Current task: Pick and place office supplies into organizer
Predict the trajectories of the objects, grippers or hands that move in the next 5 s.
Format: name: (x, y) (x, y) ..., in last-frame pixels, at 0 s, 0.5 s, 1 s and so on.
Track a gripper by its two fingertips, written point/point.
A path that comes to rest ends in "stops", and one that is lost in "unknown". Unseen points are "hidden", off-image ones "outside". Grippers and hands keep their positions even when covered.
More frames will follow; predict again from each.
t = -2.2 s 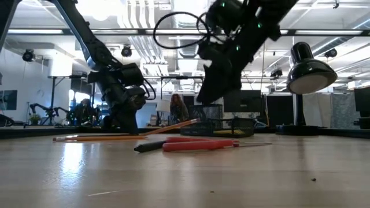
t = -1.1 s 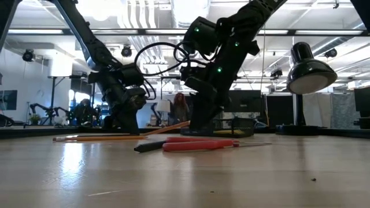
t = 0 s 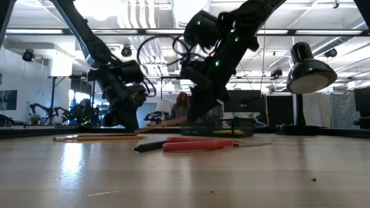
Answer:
orange pencil: (165, 124) (212, 95) (223, 81) (229, 81) (220, 100) (214, 109) stops
robot's left gripper: (137, 132)/(137, 132) (142, 95)/(142, 95) (138, 99)/(138, 99) (141, 98)/(141, 98) (141, 97)/(141, 97) (141, 97)/(141, 97) (118, 101)/(118, 101) (118, 111)/(120, 109) (110, 115)/(111, 114) (97, 126)/(97, 126) (95, 126)/(95, 126)
robot's right gripper: (189, 121)/(190, 121) (235, 88)/(235, 88) (244, 67)/(244, 67) (247, 66)/(246, 65) (235, 82)/(235, 82) (227, 82)/(224, 80) (231, 72)/(229, 69) (231, 71)/(232, 69) (197, 73)/(201, 78) (160, 78)/(161, 78) (135, 107)/(135, 108)

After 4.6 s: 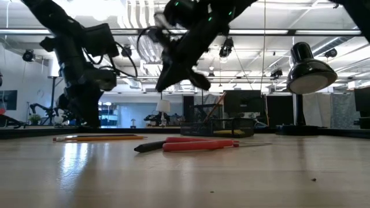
black pen: (108, 135) (108, 135) (108, 135) (108, 135) (108, 135) (108, 135) (108, 135) (107, 135) (105, 135) (119, 130) (144, 120)
robot's left gripper: (95, 125)/(95, 125) (97, 121)/(97, 121) (88, 119)/(88, 119) (86, 122)/(86, 122) (92, 124)/(92, 124) (96, 124)/(96, 124) (95, 124)/(95, 124) (95, 124)/(95, 124) (96, 124)/(96, 124) (111, 104)/(111, 104) (116, 88)/(116, 88)
robot's right gripper: (157, 90)/(157, 90) (135, 115)/(135, 115) (135, 122)/(136, 123) (132, 127)/(132, 127) (132, 134)/(132, 134) (126, 121)/(127, 121) (127, 129)/(130, 130) (130, 136)/(131, 134) (131, 139)/(132, 138) (135, 140)/(135, 140) (145, 110)/(145, 110)

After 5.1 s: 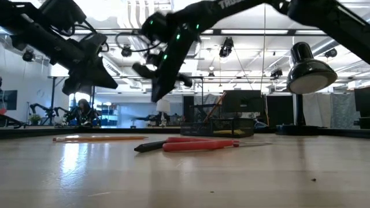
black pen: (149, 118) (145, 124) (142, 130) (140, 133) (140, 133) (141, 133) (142, 133) (150, 132) stops
robot's left gripper: (116, 85)/(116, 85) (118, 80)/(118, 80) (120, 104)/(123, 102) (135, 115)/(136, 115) (129, 128)/(129, 128) (129, 135)/(129, 135) (127, 137)/(127, 137) (146, 84)/(146, 84) (154, 93)/(154, 93) (159, 119)/(159, 118) (156, 126)/(155, 126)
robot's right gripper: (152, 102)/(153, 102) (172, 85)/(172, 85) (182, 86)/(185, 86) (203, 25)/(210, 30) (242, 22)/(249, 27) (241, 29)/(249, 33) (241, 28)/(249, 33) (242, 29)/(249, 33) (248, 27)/(254, 32) (255, 29)/(261, 32) (270, 17)/(278, 22)

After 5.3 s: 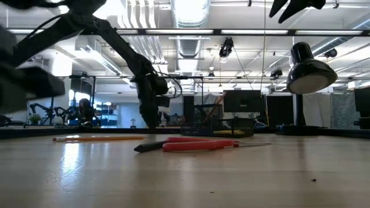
robot's left gripper: (154, 133)/(154, 133) (157, 122)/(157, 123) (156, 130)/(156, 131) (148, 133)/(148, 132) (161, 114)/(161, 114) (145, 129)/(145, 128) (144, 133)/(143, 133) (144, 134)/(143, 135) (144, 134)/(144, 134) (143, 126)/(143, 126) (146, 122)/(146, 122)

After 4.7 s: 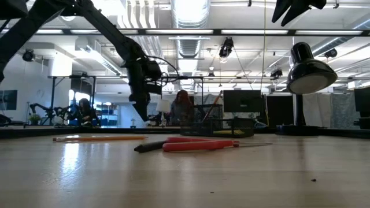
black pen: (150, 131) (150, 131) (150, 131) (150, 131) (150, 131) (151, 128) (156, 112) (172, 88) (186, 90) (193, 103) (200, 105)
robot's left gripper: (145, 120)/(145, 120) (147, 122)/(147, 123) (146, 127)/(145, 127) (144, 132)/(144, 133) (143, 133)/(143, 134) (143, 129)/(143, 129) (148, 110)/(148, 110) (162, 81)/(161, 82) (175, 80)/(174, 81) (184, 91)/(184, 92) (194, 93)/(191, 95)
robot's right gripper: (273, 23)/(280, 25) (273, 23)/(280, 25) (273, 23)/(280, 25) (273, 25)/(281, 27) (274, 25)/(282, 27) (276, 26)/(284, 28) (286, 30)/(294, 31) (290, 27)/(297, 28) stops

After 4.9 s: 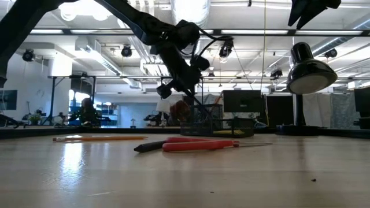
black pen: (199, 103) (205, 111) stops
robot's left gripper: (193, 94)/(191, 95) (191, 75)/(188, 81) (133, 109)/(134, 108) (98, 108)/(101, 107) (74, 87)/(82, 82) (63, 98)/(63, 98) (53, 101)/(53, 101) (56, 105)/(56, 105) (57, 108)/(57, 108) stops
robot's right gripper: (289, 27)/(296, 28) (289, 26)/(296, 28) (287, 29)/(294, 31) (260, 40)/(267, 44) (202, 49)/(202, 50) (152, 98)/(153, 99) (140, 124)/(141, 125) (147, 134)/(148, 134) (141, 127)/(142, 128) (145, 135)/(145, 136) (141, 129)/(141, 130)

